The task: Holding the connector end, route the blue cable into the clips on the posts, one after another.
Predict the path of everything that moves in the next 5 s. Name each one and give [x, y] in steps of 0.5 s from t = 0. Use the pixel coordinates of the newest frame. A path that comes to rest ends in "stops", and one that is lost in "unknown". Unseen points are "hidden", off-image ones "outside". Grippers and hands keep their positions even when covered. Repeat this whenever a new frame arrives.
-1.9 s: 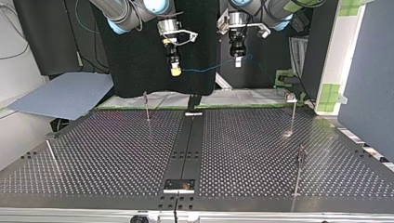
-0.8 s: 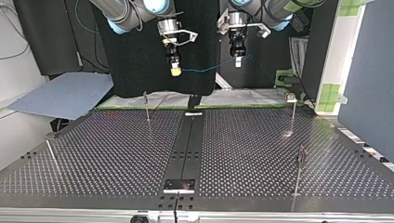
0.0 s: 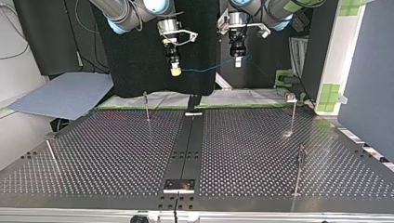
blue cable: [229, 61] [229, 61] [229, 61] [230, 60] [231, 59] [232, 60] [235, 67] [241, 77] [251, 87] [255, 90] [262, 103]
robot's left gripper: [237, 64] [237, 64] [237, 64] [239, 64] [241, 61] [241, 64] [249, 66] [264, 77] [282, 92] [285, 97] [291, 103]
robot's right gripper: [176, 71] [176, 71] [176, 71] [177, 68] [178, 67] [179, 71] [180, 80] [181, 88] [198, 91] [212, 96] [214, 107]

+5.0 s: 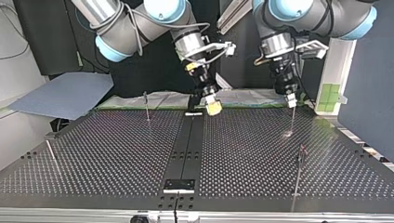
blue cable: [262, 103] [271, 112] [278, 124] [282, 135] [283, 139] [287, 143] [287, 146] [289, 146] [288, 147] [284, 147] [281, 155]
robot's left gripper: [291, 103] [301, 115] [308, 128] [319, 140] [318, 143] [331, 149] [328, 156] [336, 164] [325, 166] [324, 170] [323, 171]
robot's right gripper: [214, 107] [212, 113] [216, 125] [211, 136] [215, 136] [224, 141] [226, 140] [227, 142] [222, 149] [217, 152] [206, 157]

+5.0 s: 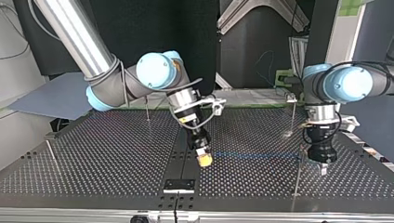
robot's left gripper: [323, 171] [325, 174] [329, 176] [328, 170] [319, 161] [320, 157] [316, 148] [305, 136] [309, 136] [306, 136] [304, 135]
robot's right gripper: [206, 157] [203, 164] [203, 164] [200, 166] [198, 166] [196, 167] [197, 166] [195, 167] stops

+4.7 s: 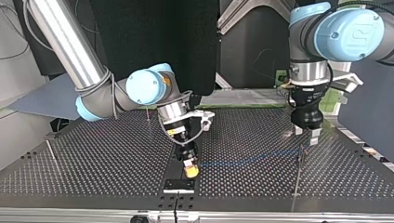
blue cable: [280, 152] [280, 152] [280, 153] [285, 153] [287, 154] [288, 155] [288, 157] stops
robot's left gripper: [306, 136] [302, 134] [300, 138] [277, 140] [273, 149] [273, 161] [276, 166] stops
robot's right gripper: [193, 167] [194, 167] [194, 167] [203, 167] [208, 166] stops

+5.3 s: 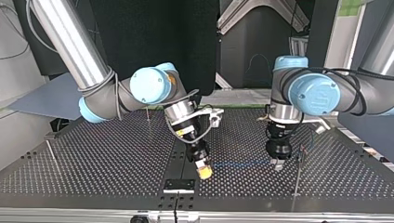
blue cable: [288, 159] [288, 159] [288, 160] [288, 158] [289, 157] [288, 154] [287, 151] [284, 150] [281, 147] [279, 145] [275, 144]
robot's left gripper: [276, 164] [275, 164] [275, 164] [271, 161] [266, 153] [261, 148] [252, 142] [240, 133] [231, 123] [227, 113] [217, 106]
robot's right gripper: [206, 168] [206, 169] [206, 168] [203, 164] [203, 159] [202, 152] [193, 139] [184, 126] [179, 115] [175, 107] [171, 97]

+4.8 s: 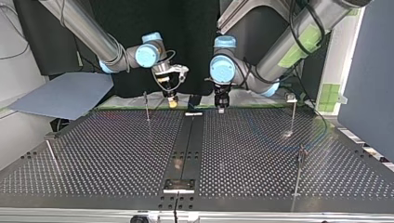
blue cable: [277, 146] [273, 142] [269, 137] [265, 133] [261, 128] [257, 126] [252, 126] [247, 126] stops
robot's left gripper: [220, 110] [213, 102] [209, 98] [202, 89] [194, 84] [189, 77] [189, 75] [184, 69] [176, 70] [173, 74] [166, 81]
robot's right gripper: [174, 101] [166, 96] [163, 94] [156, 89] [148, 78] [143, 79] [137, 75] [126, 76] [129, 76] stops

